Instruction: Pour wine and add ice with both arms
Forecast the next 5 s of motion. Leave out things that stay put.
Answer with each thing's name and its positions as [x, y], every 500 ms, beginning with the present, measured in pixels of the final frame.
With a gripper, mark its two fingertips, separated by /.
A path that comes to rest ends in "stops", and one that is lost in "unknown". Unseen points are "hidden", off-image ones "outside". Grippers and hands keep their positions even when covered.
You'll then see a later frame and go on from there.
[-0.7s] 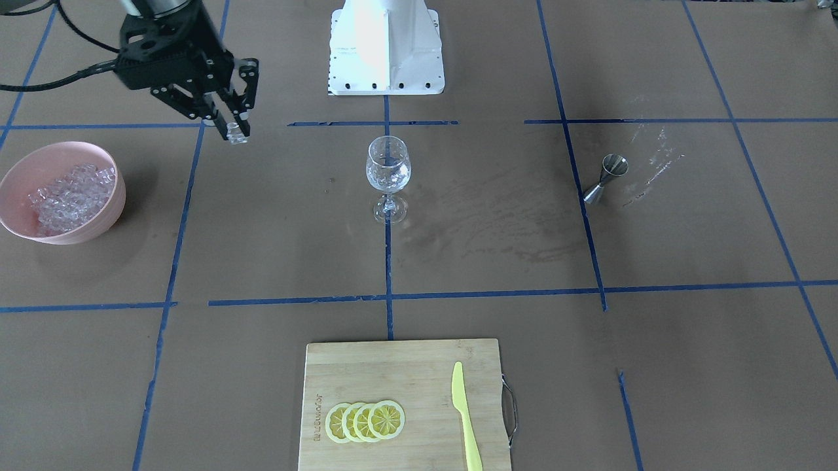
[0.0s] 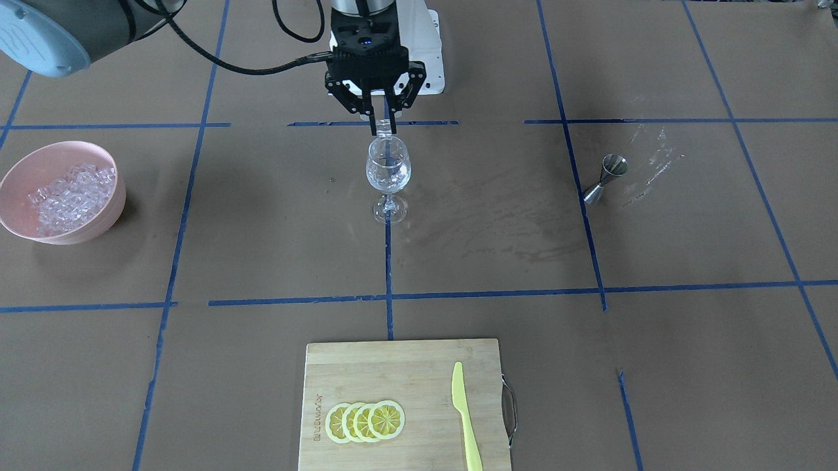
clear ice cube: [384, 128] [385, 133] [387, 138] [389, 146] [389, 168] stops
robot's right gripper: [394, 129]/[379, 130] [413, 138]/[399, 139] [403, 144]/[388, 144] [399, 145]/[384, 146] [417, 138]/[368, 139] [354, 154]/[294, 160] [184, 197]/[115, 214] [7, 204]/outside outside outside outside

